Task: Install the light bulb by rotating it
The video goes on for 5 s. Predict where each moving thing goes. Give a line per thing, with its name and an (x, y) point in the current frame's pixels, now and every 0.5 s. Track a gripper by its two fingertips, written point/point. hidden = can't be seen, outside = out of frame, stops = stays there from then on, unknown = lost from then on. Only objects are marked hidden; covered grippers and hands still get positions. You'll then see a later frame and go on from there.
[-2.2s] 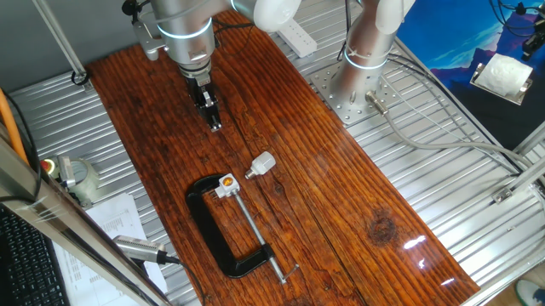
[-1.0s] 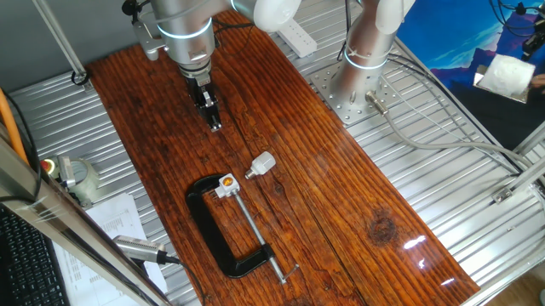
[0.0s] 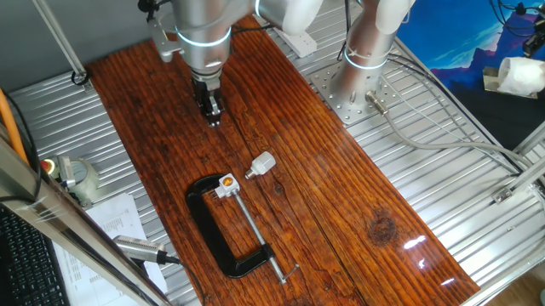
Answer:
white toilet paper roll: (522, 76) (522, 77) (525, 81) (524, 87) hidden hidden hidden hidden hidden hidden hidden
metal paper roll holder: (513, 82) (513, 82) (515, 87) (516, 94) (524, 95) (538, 93) hidden hidden hidden hidden hidden
gripper: (212, 126)/(204, 109) (212, 125)/(210, 122) (212, 125)/(212, 125) (213, 127)/(213, 127) (219, 133)/(216, 127) (228, 138)/(223, 129) (232, 144)/(221, 126) (234, 145)/(221, 124) (234, 144)/(221, 123) stops

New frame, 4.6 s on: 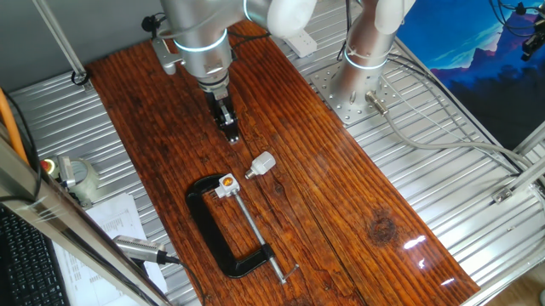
gripper: (233, 142)/(223, 123) (234, 140)/(223, 124) (238, 139)/(222, 122) (239, 138)/(223, 120) (238, 138)/(224, 122) (238, 137)/(224, 122) (239, 138)/(222, 121) (239, 138)/(222, 121) (239, 137)/(223, 121) (240, 137)/(224, 120) (260, 141)/(244, 124)

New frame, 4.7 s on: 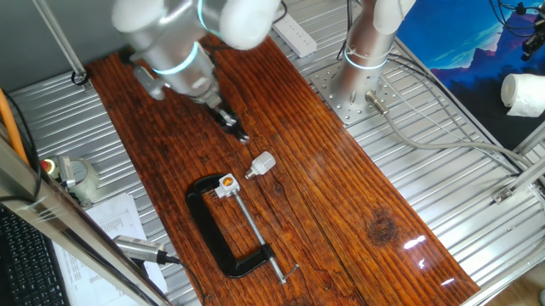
gripper: (244, 139)/(228, 122) (266, 141)/(250, 124) (269, 144)/(252, 126) (270, 146)/(254, 128) (283, 149)/(268, 131) (277, 157)/(266, 143) (280, 160)/(264, 142) (274, 166)/(258, 147) (265, 170)/(251, 151) stops

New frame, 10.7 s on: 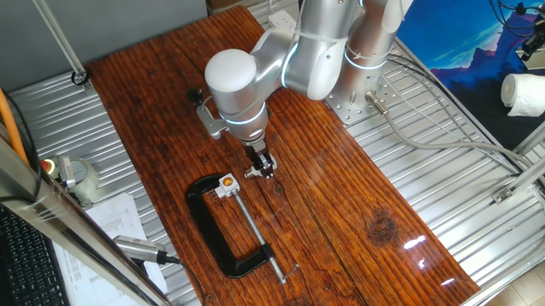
white light bulb: (262, 166) (258, 164) (254, 162) (248, 158) (246, 156) (244, 156) (238, 157) (232, 159) (230, 162) stops
gripper: (266, 174)/(259, 162) (265, 174)/(256, 162) (257, 170)/(247, 159) (252, 166)/(242, 156) (250, 164)/(239, 154) (250, 163)/(238, 154) (244, 162)/(231, 155) (238, 165)/(226, 157) (236, 169)/(224, 161) stops

